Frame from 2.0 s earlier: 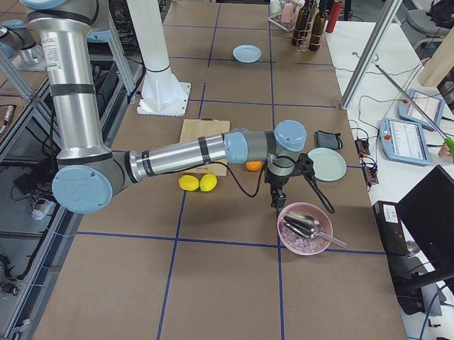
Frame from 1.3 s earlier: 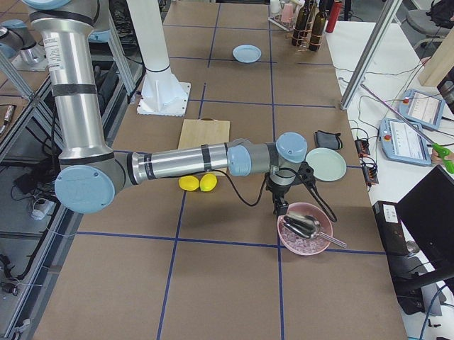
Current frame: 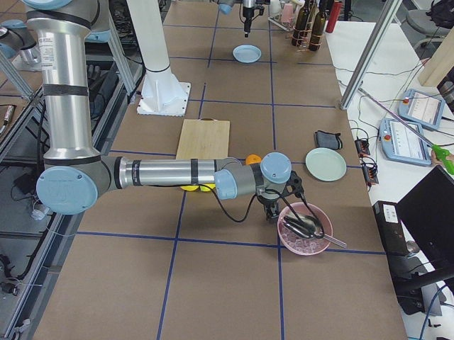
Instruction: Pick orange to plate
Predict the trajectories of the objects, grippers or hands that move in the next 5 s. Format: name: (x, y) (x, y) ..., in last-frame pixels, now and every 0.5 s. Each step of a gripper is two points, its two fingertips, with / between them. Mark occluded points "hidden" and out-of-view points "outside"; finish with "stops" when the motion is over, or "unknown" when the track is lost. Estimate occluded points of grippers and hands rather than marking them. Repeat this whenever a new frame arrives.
light blue plate: (247, 54) (247, 54) (248, 54) (249, 55) (251, 55) (250, 70) (248, 90) (247, 97) (246, 100) stops
robot's left gripper: (248, 33)/(245, 38) (246, 43)/(244, 48) (245, 47)/(244, 49) (245, 48)/(245, 50) (248, 49)/(248, 49) (253, 60)/(253, 60) (244, 84)/(244, 85) (241, 91)/(241, 91) (240, 86)/(241, 87) (239, 75)/(240, 75) (239, 75)/(241, 75)
robot's right gripper: (261, 196)/(269, 218) (258, 196)/(266, 218) (258, 196)/(265, 218) (258, 196)/(265, 218) (258, 193)/(267, 215) (259, 189)/(267, 211) (259, 188)/(267, 210) (258, 188)/(265, 210) (259, 182)/(265, 203) (260, 158)/(262, 178) (256, 148)/(257, 166)

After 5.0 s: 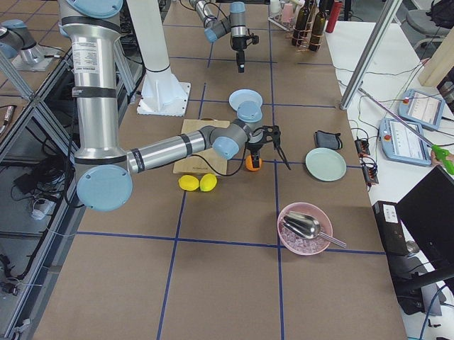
orange fruit: (253, 163) (253, 163) (253, 163) (253, 163) (253, 156) (251, 135) (250, 113) (248, 97) stops
robot's left gripper: (239, 75)/(241, 75) (239, 75)/(241, 75) (240, 75)/(242, 76) (241, 75)/(243, 76) (241, 75)/(243, 75) (241, 75)/(243, 75) (239, 68)/(241, 67) (237, 63)/(238, 62) (237, 63)/(238, 62) (237, 63)/(238, 62) (237, 59)/(238, 59)
robot's right gripper: (256, 149)/(257, 166) (258, 147)/(258, 162) (258, 152)/(257, 167) (255, 156)/(254, 170) (256, 157)/(255, 170) (257, 139)/(255, 151) (252, 100)/(248, 110) (250, 94)/(246, 104) (248, 96)/(244, 105) (248, 88)/(244, 100) (250, 86)/(245, 102)

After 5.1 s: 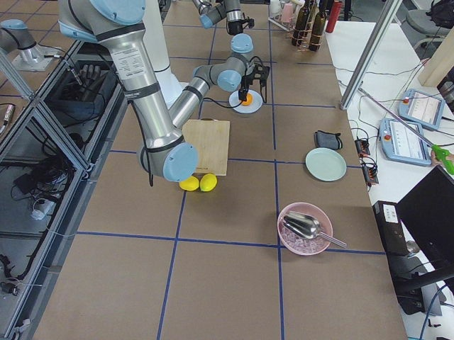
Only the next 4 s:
robot's left gripper: (238, 58)/(239, 58) (246, 44)/(243, 48) (252, 20)/(247, 24) (250, 6)/(245, 10) (245, 7)/(240, 11) (245, 4)/(240, 9) stops
robot's right gripper: (252, 89)/(247, 105) (261, 125)/(259, 145) (267, 162)/(269, 184) (269, 184)/(275, 207) (270, 188)/(276, 211) stops

